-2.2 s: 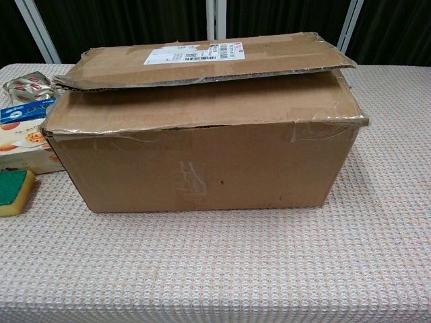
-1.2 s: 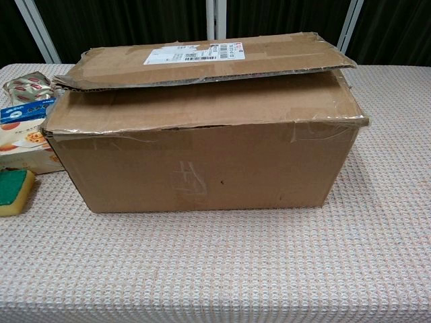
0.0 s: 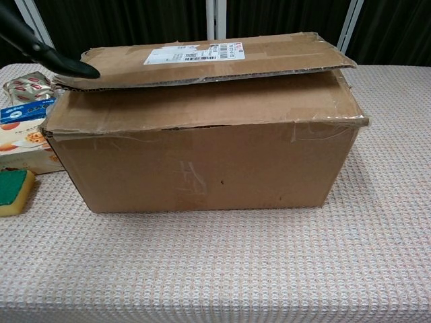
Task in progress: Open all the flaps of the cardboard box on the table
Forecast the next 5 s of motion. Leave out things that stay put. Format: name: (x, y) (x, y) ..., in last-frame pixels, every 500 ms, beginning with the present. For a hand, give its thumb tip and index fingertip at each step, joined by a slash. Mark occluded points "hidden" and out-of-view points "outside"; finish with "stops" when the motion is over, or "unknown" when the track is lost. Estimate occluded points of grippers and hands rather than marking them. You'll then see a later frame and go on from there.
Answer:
brown cardboard box: (205, 124) (205, 124) (205, 123) (204, 116) (205, 113) (205, 119) (205, 124) stops
left robot hand: (98, 74)/(118, 0) (140, 98)/(181, 13) (143, 85)/(182, 12) (140, 29)/(176, 0) outside outside outside outside outside outside outside

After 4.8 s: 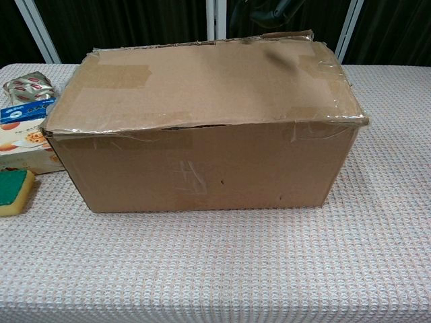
brown cardboard box: (205, 124) (205, 124) (205, 112) (204, 108) (207, 106) (207, 148) stops
right robot hand: (253, 15)/(233, 28) (244, 29)/(230, 44) (242, 1)/(233, 5) outside outside outside (268, 0)/(215, 5) (189, 44)/(157, 48) (195, 62)/(173, 87) (214, 56)/(208, 87) (240, 25)/(229, 48)

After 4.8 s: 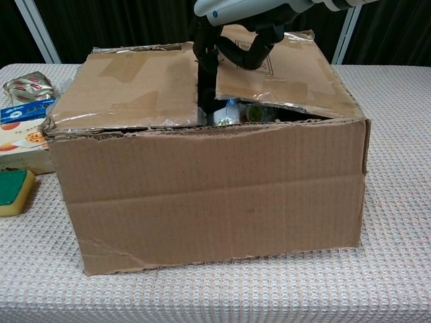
brown cardboard box: (207, 149) (209, 147) (212, 145) (215, 144) (215, 147) (213, 149) (210, 149) stops
left robot hand: outside outside outside outside outside outside (133, 2)/(178, 0) (222, 53)/(265, 61) (202, 67)/(227, 80) (183, 60)/(195, 76) (150, 21)/(161, 33)
right robot hand: (219, 42)/(213, 73) (271, 0)/(253, 12) outside outside outside outside outside outside outside outside outside

